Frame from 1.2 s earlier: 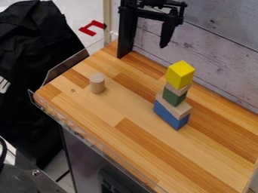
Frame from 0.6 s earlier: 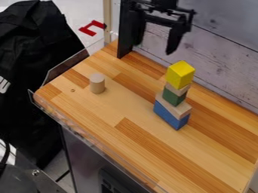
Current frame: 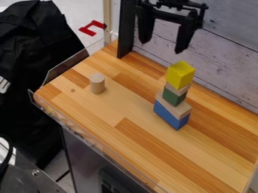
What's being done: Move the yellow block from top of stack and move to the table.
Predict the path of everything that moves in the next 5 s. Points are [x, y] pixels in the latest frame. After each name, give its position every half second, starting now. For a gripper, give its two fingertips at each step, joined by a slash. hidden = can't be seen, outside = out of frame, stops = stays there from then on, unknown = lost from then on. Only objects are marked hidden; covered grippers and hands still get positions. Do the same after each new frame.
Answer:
yellow block: [180, 75] [180, 75] [180, 75] [180, 75] [180, 75] [180, 74] [183, 63] [167, 42] [128, 41] [88, 45] [84, 54]
black robot gripper: [144, 43]/[177, 53] [152, 52]/[186, 65] [152, 63]/[184, 78] [151, 69]/[182, 84] [154, 72]/[182, 86] [160, 76]/[183, 87] [165, 67]/[187, 76] [149, 48]/[172, 54] [113, 45]/[132, 52] [75, 45]/[90, 54] [69, 54]/[83, 63]

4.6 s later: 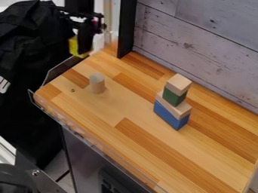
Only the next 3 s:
yellow block: [80, 46] [85, 56] [90, 67] [107, 68] [120, 67] [124, 73] [126, 76]
black robot gripper: [67, 46]/[81, 54] [70, 57]/[83, 65] [73, 68]/[85, 76] [91, 69]/[103, 77] [105, 68]/[118, 75] [109, 74]/[123, 81] [111, 77]/[126, 84]

